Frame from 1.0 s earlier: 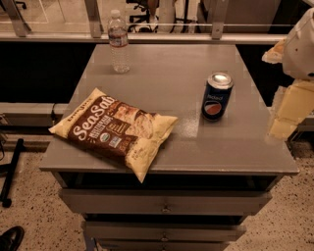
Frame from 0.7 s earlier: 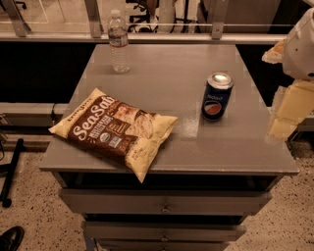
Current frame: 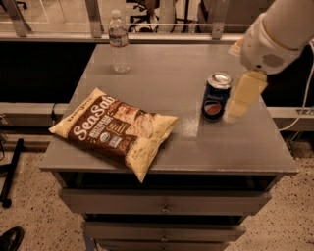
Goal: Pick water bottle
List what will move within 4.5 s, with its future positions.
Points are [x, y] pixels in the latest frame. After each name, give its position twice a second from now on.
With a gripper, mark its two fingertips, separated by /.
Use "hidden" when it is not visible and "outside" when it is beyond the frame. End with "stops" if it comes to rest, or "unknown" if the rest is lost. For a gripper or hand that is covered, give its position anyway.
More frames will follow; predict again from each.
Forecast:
robot gripper: [229, 120]/[228, 106] [202, 97]/[202, 84] [187, 83]/[187, 71] [167, 77]/[169, 65] [147, 67]/[149, 55] [127, 59]/[131, 47] [109, 53]/[113, 42] [100, 49]/[106, 38] [104, 43]/[104, 36] [107, 39]/[108, 33]

